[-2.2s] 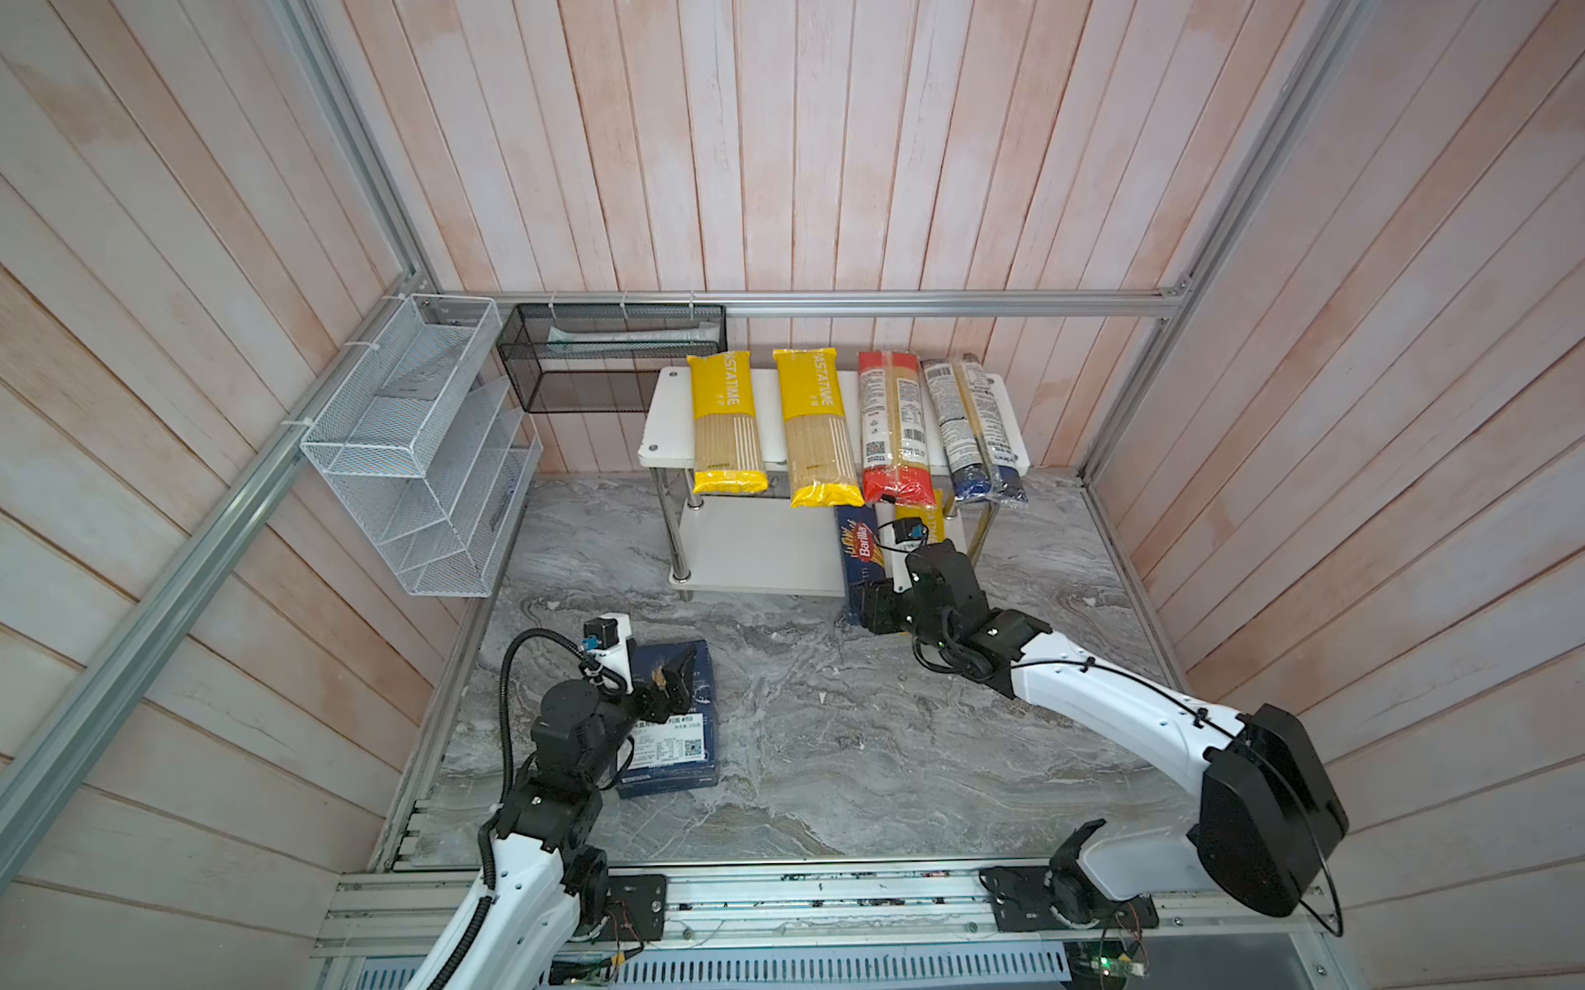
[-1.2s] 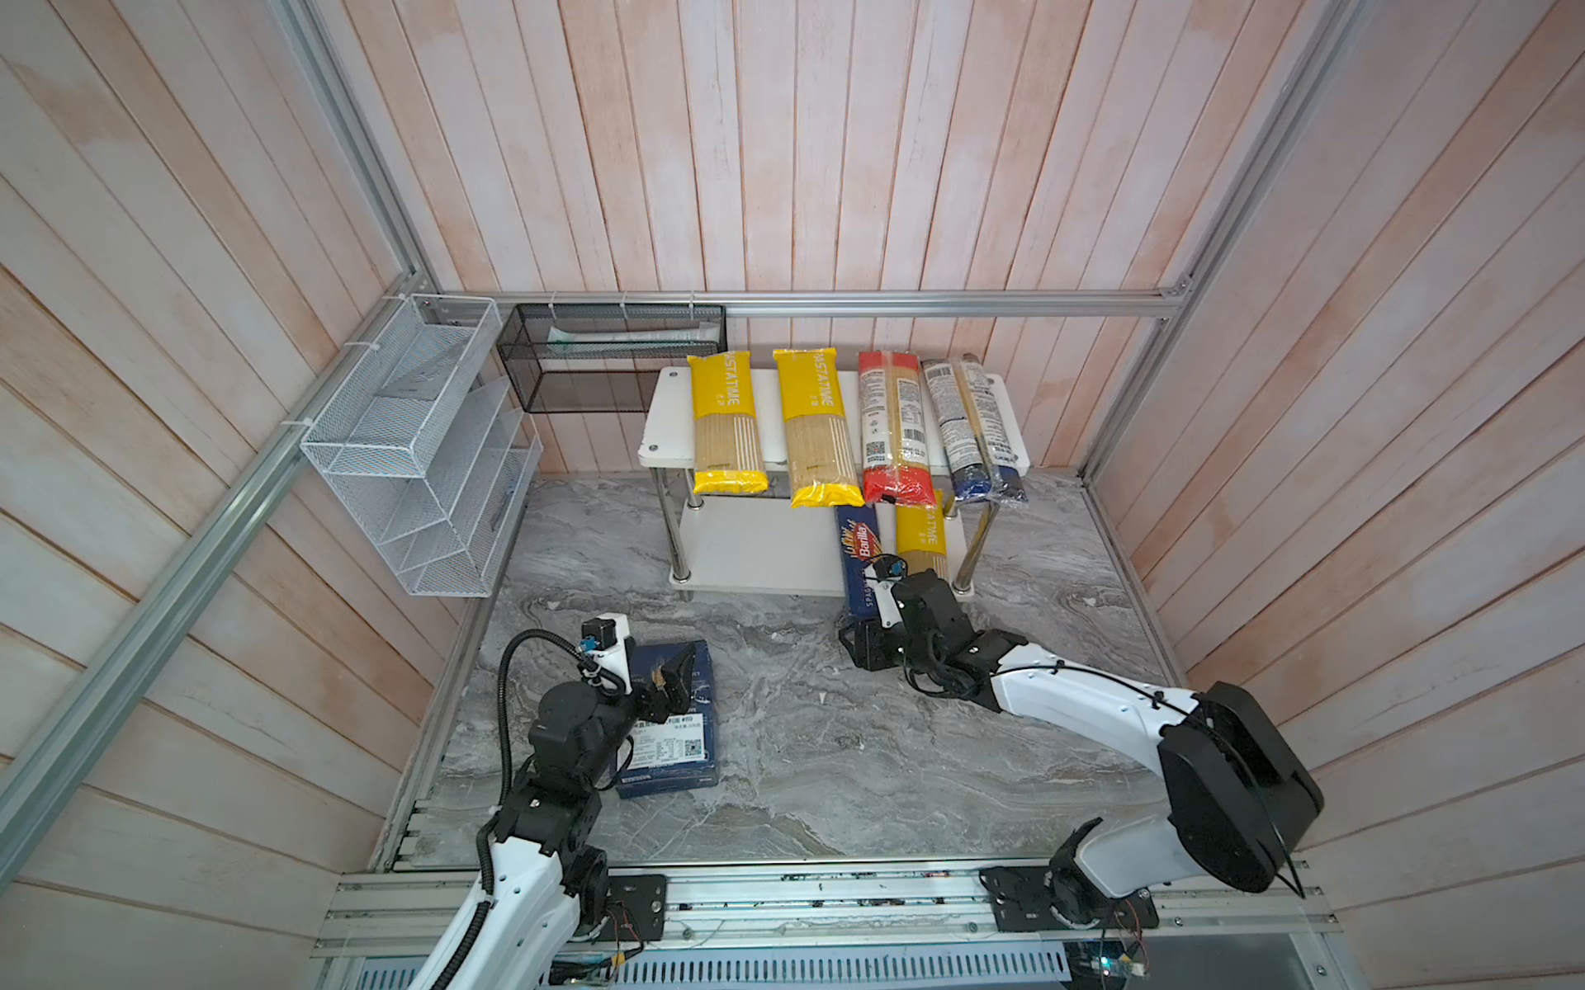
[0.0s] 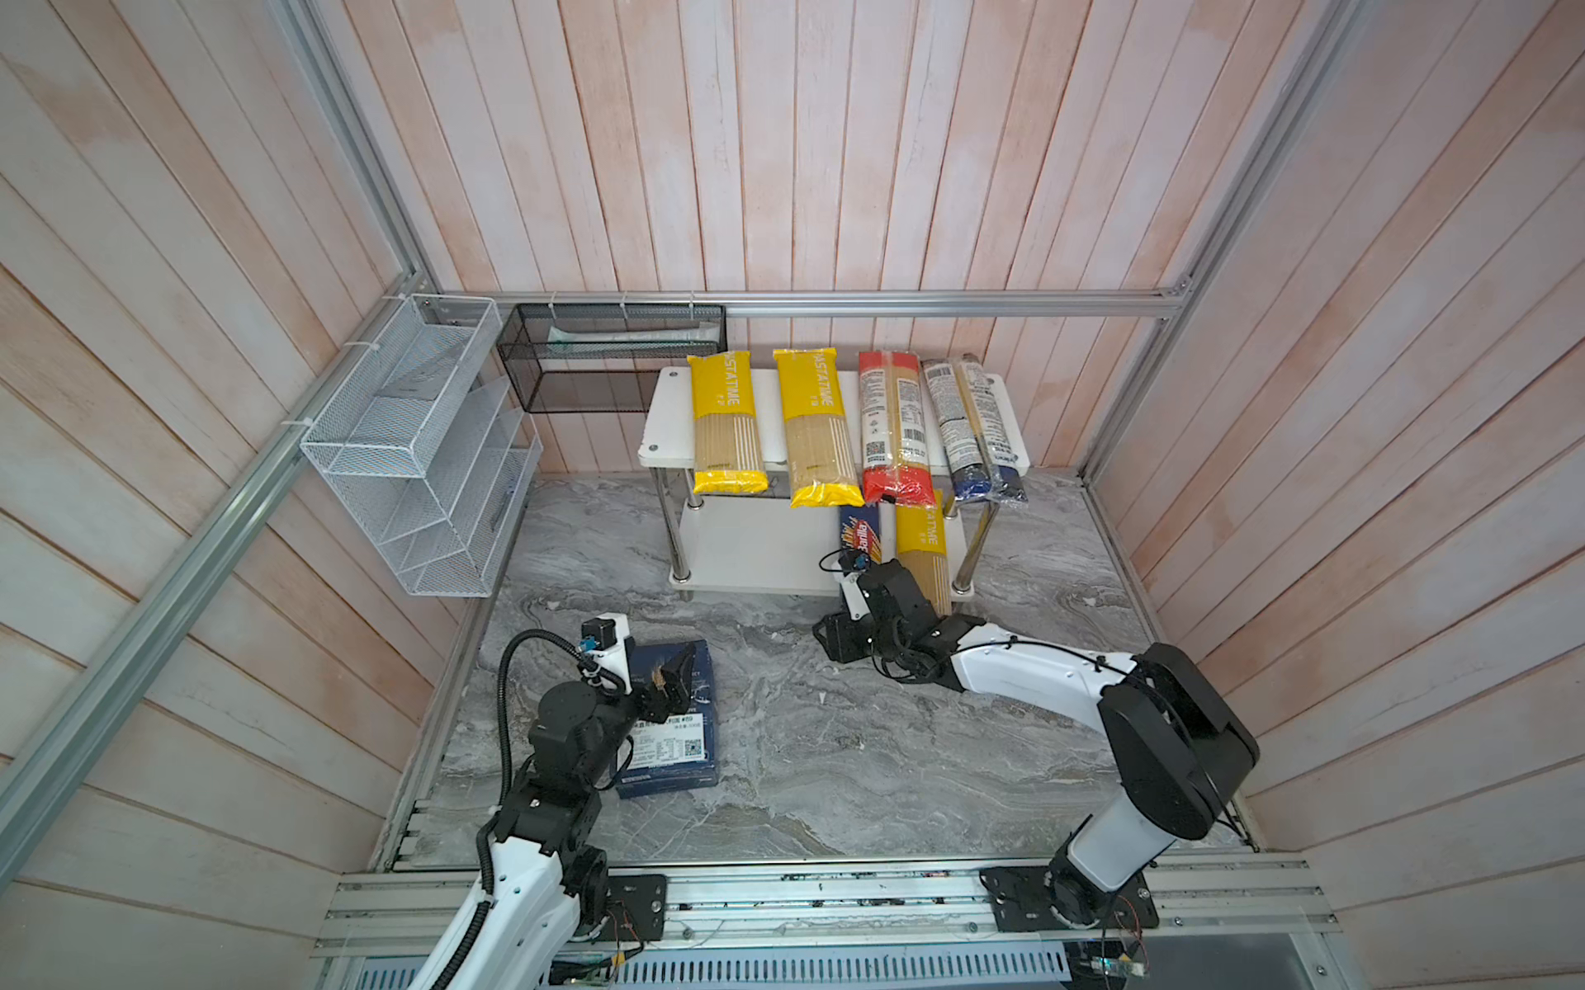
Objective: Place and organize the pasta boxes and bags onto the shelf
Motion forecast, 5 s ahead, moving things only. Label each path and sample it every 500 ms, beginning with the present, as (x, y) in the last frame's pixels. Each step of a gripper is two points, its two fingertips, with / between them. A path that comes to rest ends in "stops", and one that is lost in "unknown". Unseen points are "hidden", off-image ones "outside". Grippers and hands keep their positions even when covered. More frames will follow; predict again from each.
wide blue pasta box: (666, 718) (666, 718) (666, 718) (666, 718) (666, 718) (679, 710) (708, 715) stops
robot's left gripper: (634, 640)/(692, 647) (617, 648)/(675, 638) (592, 658)/(648, 631) (600, 676)/(651, 645) (612, 678)/(662, 648) (648, 639)/(698, 619) (716, 625)/(767, 619) (692, 619)/(747, 612) (634, 695)/(686, 668) (633, 718)/(683, 685) (635, 740)/(683, 702)
robot's right gripper: (814, 630)/(841, 623) (794, 646)/(821, 632) (834, 687)/(859, 669) (859, 701)/(883, 681) (843, 705)/(867, 684) (862, 684)/(889, 664) (873, 684)/(899, 668) (843, 691)/(868, 675) (773, 646)/(799, 630) (753, 658)/(779, 642) (744, 661)/(769, 644)

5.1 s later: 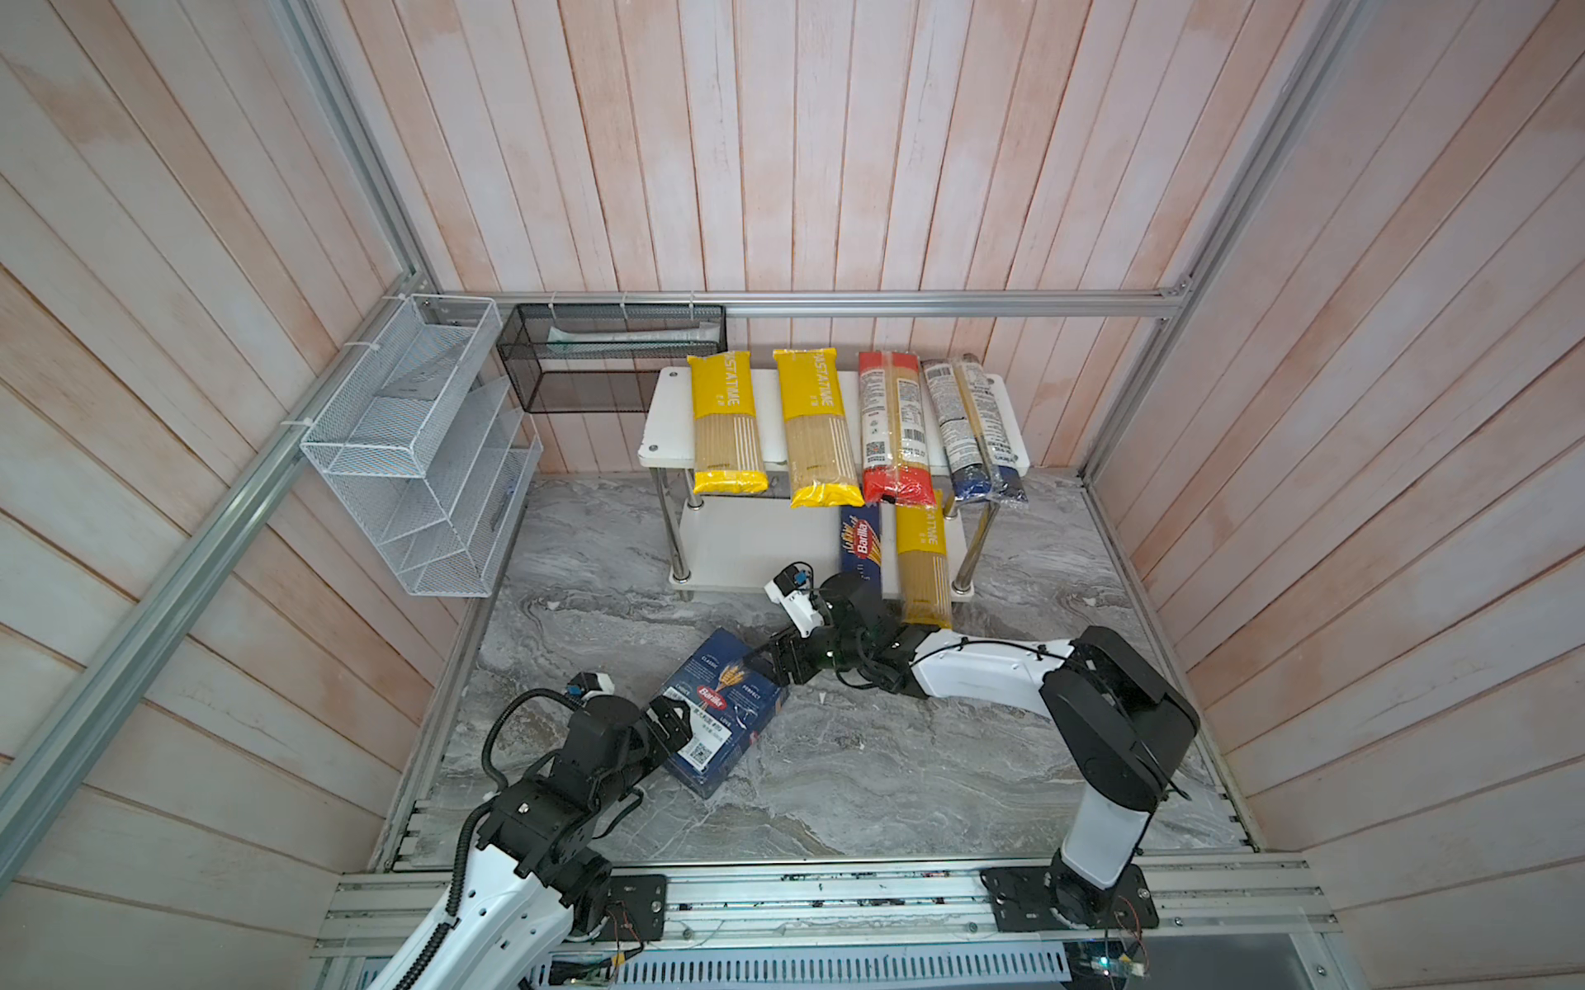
wide blue pasta box: (713, 713) (718, 716) (722, 719) (723, 720) (723, 720) (724, 719) (726, 716) (729, 704) (734, 674) (741, 641) (750, 616)
robot's left gripper: (638, 745)/(686, 708) (647, 735)/(694, 700) (639, 729)/(691, 698) (650, 734)/(698, 702) (655, 739)/(703, 708) (661, 744)/(709, 714) (667, 741)/(715, 715) (670, 727)/(721, 702) (677, 690)/(731, 669) (683, 636)/(739, 618) (694, 585)/(750, 570)
robot's right gripper: (744, 661)/(769, 644) (747, 688)/(773, 669) (765, 694)/(791, 675) (755, 697)/(780, 678) (751, 694)/(775, 675) (753, 697)/(776, 678) (753, 693)/(774, 678) (755, 684)/(776, 671) (763, 665)/(785, 654) (771, 642)/(796, 632) (776, 637)/(801, 629)

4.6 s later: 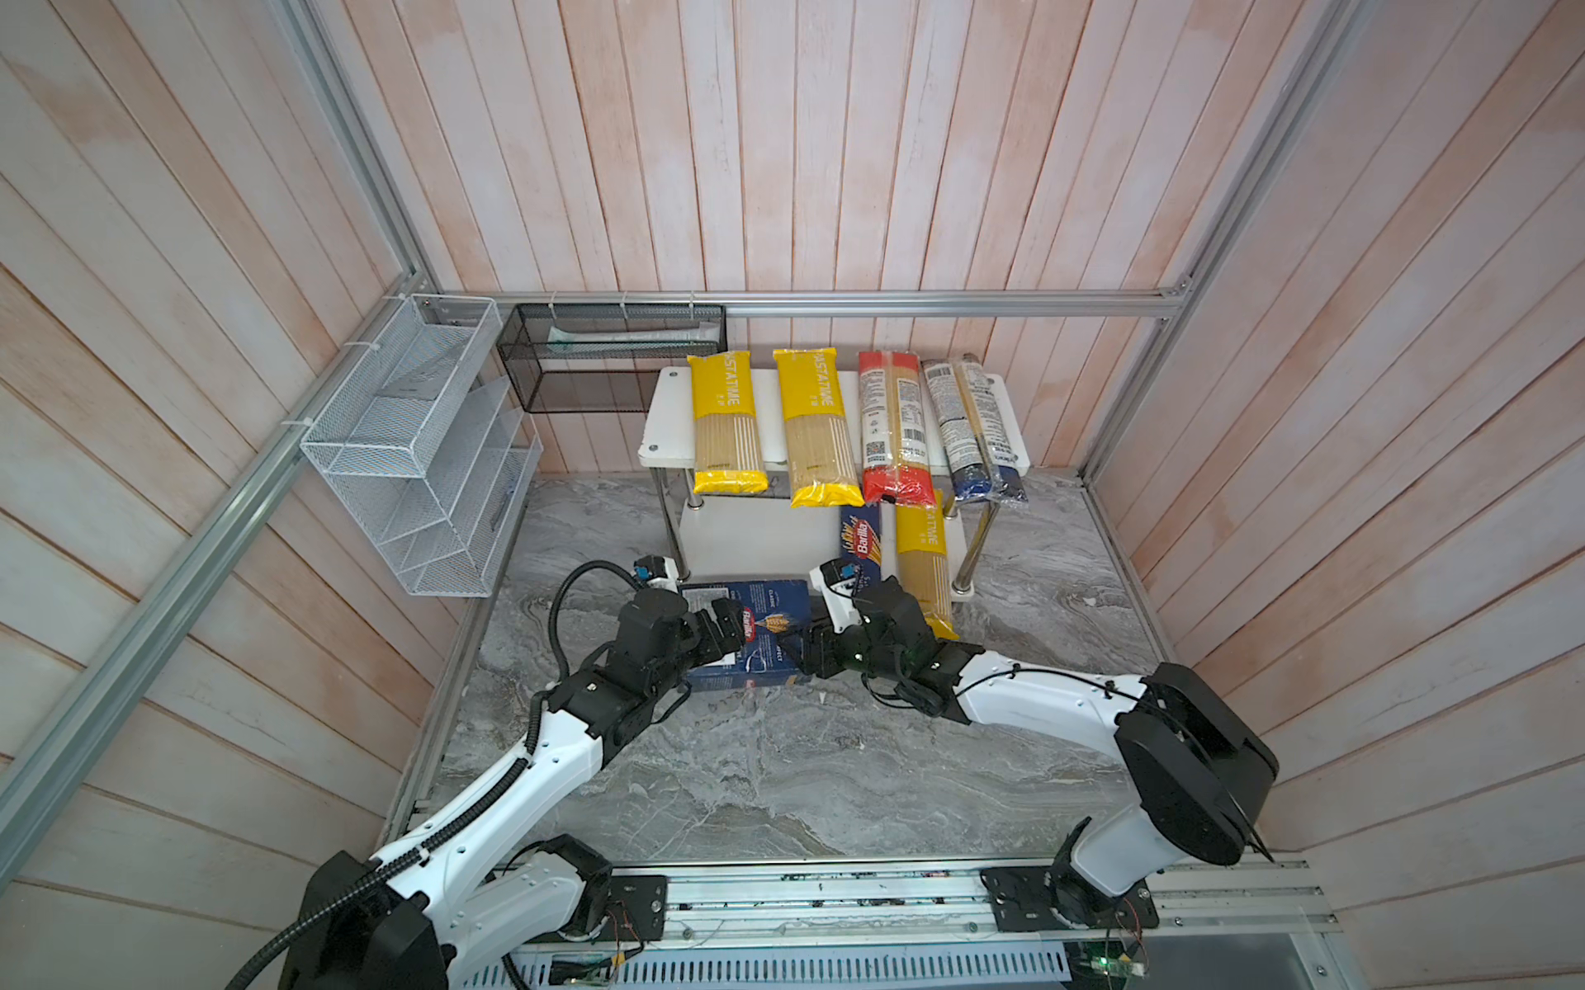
wide blue pasta box: (743, 636) (753, 609) (755, 594) (759, 576) (759, 567) stops
robot's left gripper: (687, 624)/(743, 607) (696, 578)/(751, 564) (698, 567)/(752, 552) (702, 554)/(756, 540) (704, 547)/(756, 532) (706, 536)/(757, 522) (709, 535)/(759, 522) (712, 533)/(761, 519) (703, 538)/(755, 524) stops
robot's right gripper: (774, 639)/(799, 629) (777, 636)/(802, 628) (784, 606)/(809, 599) (788, 566)/(813, 561) (787, 570)/(812, 567) (787, 568)/(811, 566) (789, 556)/(814, 555) (790, 558)/(815, 556) (789, 556)/(816, 554) (786, 545)/(811, 541) (785, 570)/(811, 559)

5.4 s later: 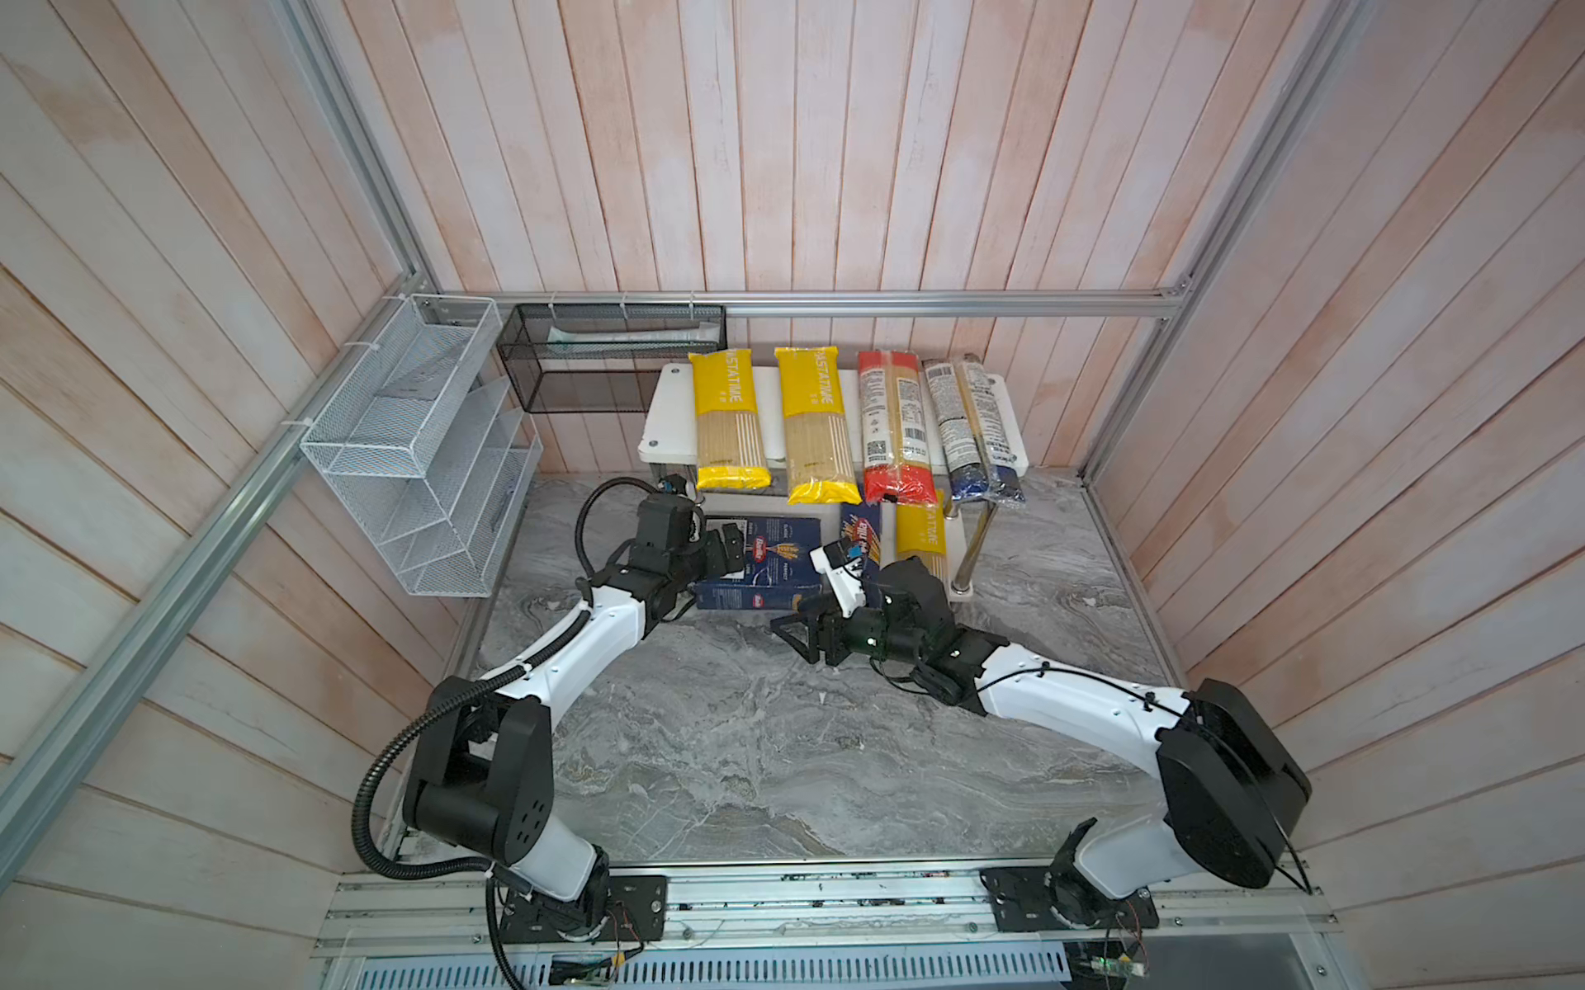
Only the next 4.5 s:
robot's left gripper: (686, 547)/(741, 538) (653, 595)/(710, 580) (611, 661)/(667, 635) (609, 669)/(664, 644) (611, 672)/(666, 646) (607, 674)/(662, 648) (601, 673)/(657, 647) (583, 654)/(642, 628) (539, 662)/(602, 639) (573, 617)/(633, 609)
robot's right gripper: (772, 625)/(796, 609) (735, 653)/(758, 636) (711, 638)/(733, 621) (709, 627)/(732, 612) (711, 611)/(734, 597) (713, 594)/(736, 582) (705, 579)/(729, 566) (761, 611)/(788, 597) (979, 590)/(1029, 599) (1019, 612)/(1079, 625)

